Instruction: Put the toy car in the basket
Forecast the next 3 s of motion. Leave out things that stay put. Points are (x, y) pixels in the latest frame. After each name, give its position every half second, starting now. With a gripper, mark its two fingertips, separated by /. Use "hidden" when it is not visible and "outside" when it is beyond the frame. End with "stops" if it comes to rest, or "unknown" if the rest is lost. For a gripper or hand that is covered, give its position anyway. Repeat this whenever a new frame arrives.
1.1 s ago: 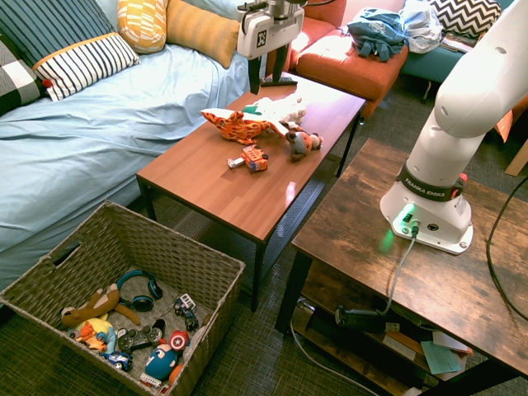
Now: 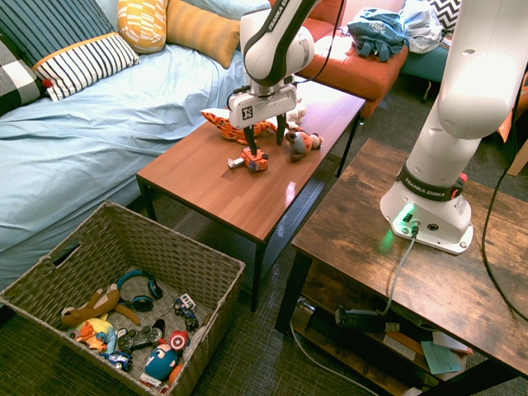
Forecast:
orange toy truck: (251, 159) (251, 159) (251, 159) (249, 157) (223, 149) (147, 178) (123, 180)
robot gripper: (254, 155)/(279, 145) (247, 163)/(273, 154) (245, 164)/(269, 156) (246, 161)/(262, 155) (221, 156)/(239, 147) (145, 189)/(164, 172) (120, 189)/(141, 172)

